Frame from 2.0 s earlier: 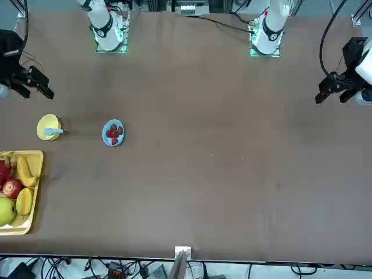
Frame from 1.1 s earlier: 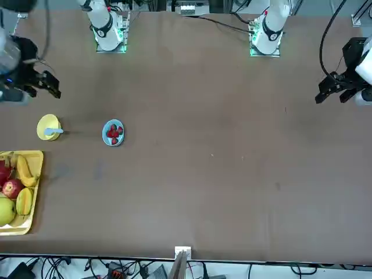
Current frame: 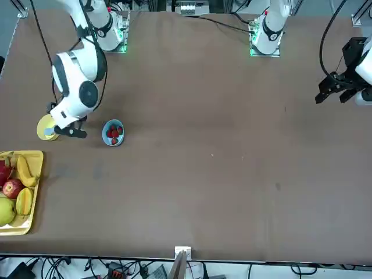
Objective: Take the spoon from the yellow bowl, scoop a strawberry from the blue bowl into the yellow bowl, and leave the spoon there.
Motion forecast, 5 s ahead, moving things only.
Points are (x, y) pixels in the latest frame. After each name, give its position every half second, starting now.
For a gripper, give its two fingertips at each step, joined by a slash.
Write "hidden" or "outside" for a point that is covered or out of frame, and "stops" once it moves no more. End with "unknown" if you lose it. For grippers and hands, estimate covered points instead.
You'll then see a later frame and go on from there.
left gripper: (51, 106)/(53, 117) (56, 115)/(56, 121) (57, 119)/(55, 126) (55, 122)/(52, 128) (54, 125)/(52, 130) (53, 126)/(50, 130) (52, 126)/(49, 130) stops

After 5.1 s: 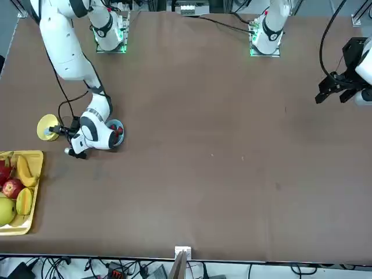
light blue spoon: (52, 131) (50, 130) (47, 130) (42, 132) (39, 134) hidden hidden (108, 126) (111, 129) (112, 132) (113, 132)
left gripper: (50, 128)/(49, 130) (48, 128)/(47, 131) (46, 130)/(45, 132) (41, 131)/(40, 134) (51, 130)/(50, 132) (80, 123)/(78, 126) (108, 117)/(105, 120) (106, 121)/(103, 124) (108, 124)/(105, 126) stops

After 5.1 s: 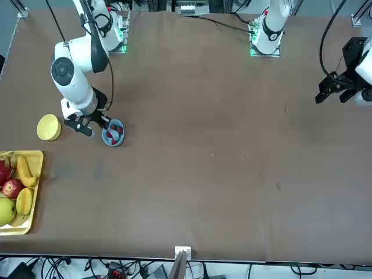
left gripper: (109, 127)/(106, 129) (110, 128)/(107, 130) (112, 128)/(109, 131) (114, 128)/(111, 130) (117, 125)/(113, 128) (119, 124)/(115, 126) (118, 125)/(115, 127) (116, 125)/(116, 128) (117, 126)/(117, 129) (118, 127)/(119, 129) (119, 126)/(121, 128)

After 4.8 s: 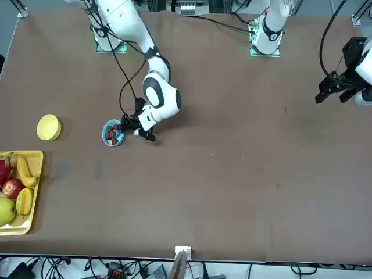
light blue spoon: (117, 131) (117, 131) (117, 131) (116, 130) (116, 130) (114, 130) (111, 130) (107, 130) (94, 131) (73, 131) (55, 129)
red strawberry: (113, 134) (112, 134) (111, 133) (111, 133) (110, 132) (108, 133) (103, 132) (99, 131) (85, 132) (65, 131) (47, 128)
left gripper: (119, 127)/(120, 129) (120, 125)/(121, 128) (122, 123)/(123, 126) (122, 123)/(123, 126) (122, 122)/(123, 125) (121, 123)/(122, 125) (118, 123)/(120, 126) (115, 124)/(116, 127) (103, 125)/(103, 128) (82, 128)/(83, 131) (62, 128)/(63, 131)

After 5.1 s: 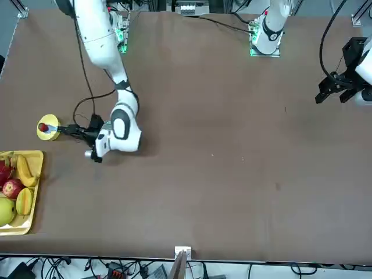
red strawberry: (43, 127) (38, 127) (38, 126) (42, 126) (47, 124) (49, 131) (48, 134) (47, 133) stops
left gripper: (58, 128)/(58, 131) (50, 130)/(50, 133) (48, 130)/(48, 133) (52, 131)/(51, 134) (56, 131)/(55, 134) (58, 131)/(56, 134) (56, 131)/(54, 134) (54, 131)/(52, 134) (51, 130)/(50, 133) (52, 129)/(51, 131) (53, 128)/(52, 130)

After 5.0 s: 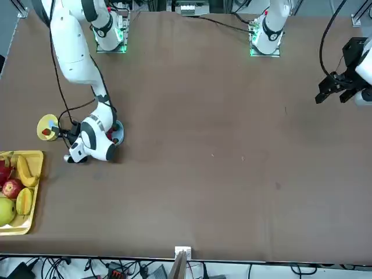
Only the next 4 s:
left gripper: (53, 128)/(52, 130) (52, 128)/(50, 131) (51, 130)/(47, 135) (48, 136)/(45, 141) (34, 140)/(32, 146) (44, 133)/(44, 140) (56, 123)/(55, 131) (53, 115)/(35, 116) (57, 100)/(34, 100)

